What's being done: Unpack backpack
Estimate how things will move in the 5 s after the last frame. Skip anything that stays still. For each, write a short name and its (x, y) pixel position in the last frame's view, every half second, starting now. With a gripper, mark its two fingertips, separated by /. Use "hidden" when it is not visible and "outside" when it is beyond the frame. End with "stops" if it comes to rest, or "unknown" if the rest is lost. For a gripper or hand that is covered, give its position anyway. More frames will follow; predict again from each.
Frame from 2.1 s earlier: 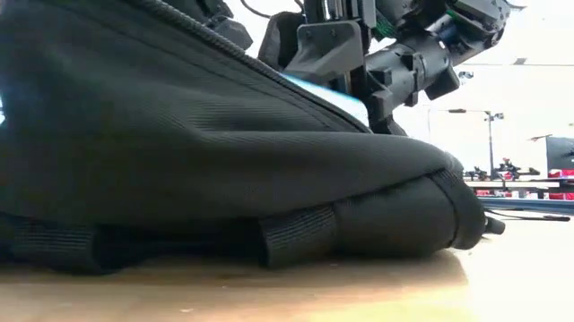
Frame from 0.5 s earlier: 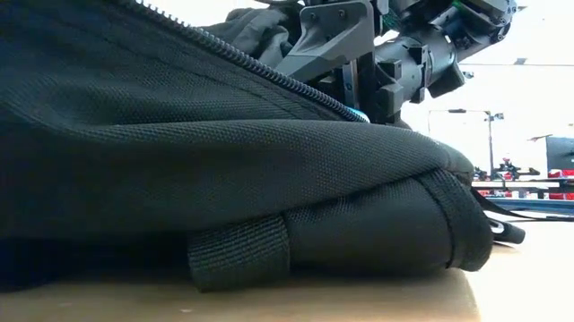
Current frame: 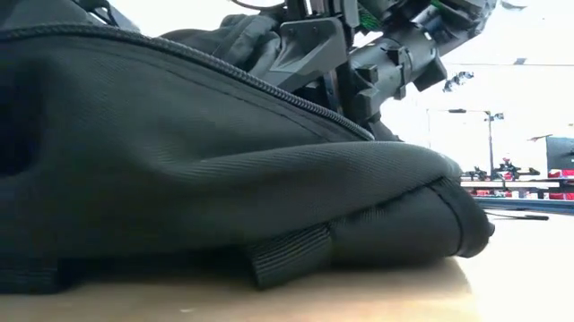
black backpack: (206, 148) (193, 143) (193, 139) (193, 148) (197, 143) (197, 130) (212, 133) (212, 138) (186, 141) (154, 144) (123, 147)
blue plastic box with label: hidden (283, 161) (287, 165) (283, 157) (300, 107) (408, 13) (416, 36) (381, 71) (384, 80) (400, 81) (415, 83)
robot's left gripper: (80, 183)/(64, 185) (45, 167)/(44, 167) (76, 72)/(76, 72) (111, 191)/(111, 191) (71, 170)/(71, 170) (11, 206)/(11, 206) (41, 146)/(41, 146) outside (252, 8)/(263, 22) (209, 101)/(209, 103) (85, 131)/(85, 131)
robot's right gripper: (249, 108)/(275, 188) (302, 85)/(319, 152) (329, 131)/(352, 181) (262, 140)/(291, 207) (284, 106)/(293, 143) outside/(451, 17) (450, 16)/(453, 41) (401, 71)/(400, 101) (408, 60)/(406, 93) (506, 6)/(479, 57) (428, 64)/(434, 75)

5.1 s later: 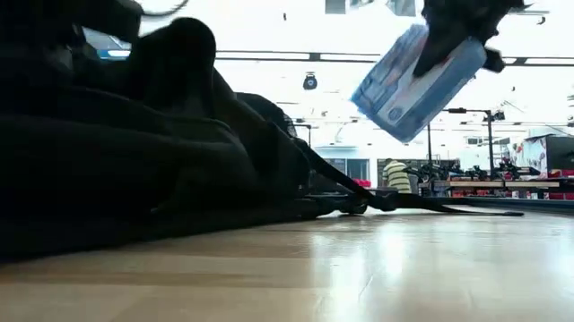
black backpack: (117, 148) (119, 138) (123, 128) (129, 119) (143, 112) (143, 112) (143, 112) (143, 112) (139, 116) stops
blue plastic box with label: (418, 83) (356, 138) (344, 162) (355, 167) (367, 161) (363, 161) (363, 161) (381, 161) (363, 168) hidden hidden
robot's left gripper: (75, 125)/(75, 125) (119, 101)/(119, 101) (116, 99)/(116, 99) (152, 43)/(152, 43) (183, 2)/(183, 2) (180, 1)/(180, 1) (178, 3)/(178, 3) outside outside outside outside
robot's right gripper: (417, 80)/(426, 90) (349, 156)/(358, 165) (315, 171)/(331, 186) (350, 130)/(372, 133) (374, 123)/(396, 119) (349, 98)/(368, 102) (340, 148)/(366, 152) (379, 153)/(387, 152) (352, 153)/(360, 162) (311, 160)/(330, 181) (329, 135)/(355, 153)

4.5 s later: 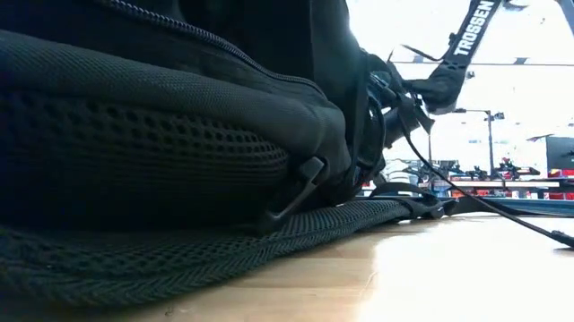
black backpack: (139, 116) (139, 116) (142, 116) (161, 116) (187, 118) (218, 122) (242, 125) (242, 125) (241, 125) (213, 125) (188, 125)
robot's right gripper: (311, 160)/(330, 181) (329, 135)/(355, 153) (358, 50)/(371, 71) outside (274, 109)/(294, 97) (301, 167)/(303, 151) (289, 200)/(289, 185) (301, 169)/(293, 163) outside outside (312, 123)/(316, 125)

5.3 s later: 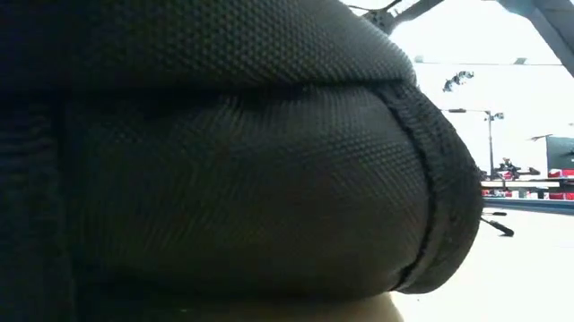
black backpack: (188, 125) (188, 125) (193, 126) (218, 131) (247, 135) (247, 139) (247, 142) (259, 148) (262, 148) (226, 143) (170, 152)
robot's left gripper: outside outside outside outside outside outside outside outside outside (198, 15)/(198, 15) (136, 114)/(136, 114)
robot's right gripper: (302, 162)/(308, 162) (298, 164)/(307, 162) outside/(329, 12) outside (103, 179)/(150, 117) (179, 247)/(198, 207) (188, 175)/(188, 175) outside outside stops

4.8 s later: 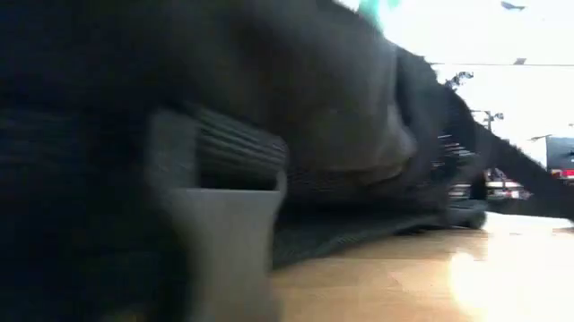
black backpack: (188, 143) (143, 165) (126, 157) (121, 161) (117, 161) (120, 143) (143, 139) (146, 140) (143, 141) (138, 150) (130, 157)
white mesh pouch with teal zipper: (269, 36) (220, 13) hidden hidden hidden (435, 58) (457, 101) (474, 144) (489, 183) stops
robot's left gripper: (163, 90)/(163, 90) (102, 128)/(102, 128) (91, 147)/(91, 147) (99, 142)/(99, 142) (90, 143)/(96, 150) (107, 88)/(123, 95) (165, 62)/(172, 59) (110, 99)/(118, 111) (80, 61)/(88, 62) (256, 16)/outside (236, 174)/(257, 184)

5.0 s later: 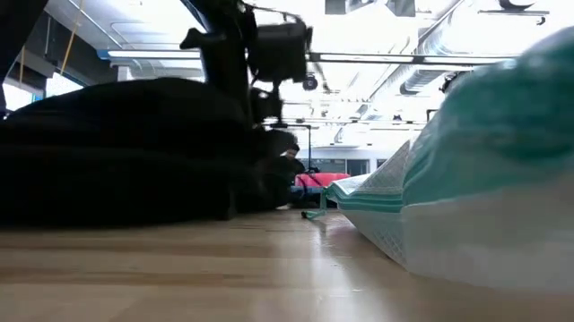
white mesh pouch with teal zipper: (489, 183) (489, 183) (489, 183) (471, 189) (441, 194) (435, 195) (430, 186) (429, 183) (440, 206) (444, 207) (458, 177)
robot's left gripper: (236, 174)/(257, 184) (224, 112)/(244, 118) (335, 93)/(361, 81) (294, 205)/(314, 207) (251, 134)/(224, 139) (249, 193)/(224, 231) (251, 222)/(250, 224) (334, 108)/(335, 109) (358, 82)/(336, 87) (325, 211)/(285, 274) (383, 203)/(383, 206)
robot's right gripper: outside outside outside outside outside outside outside outside outside outside/(540, 128) (566, 143)/(509, 102)

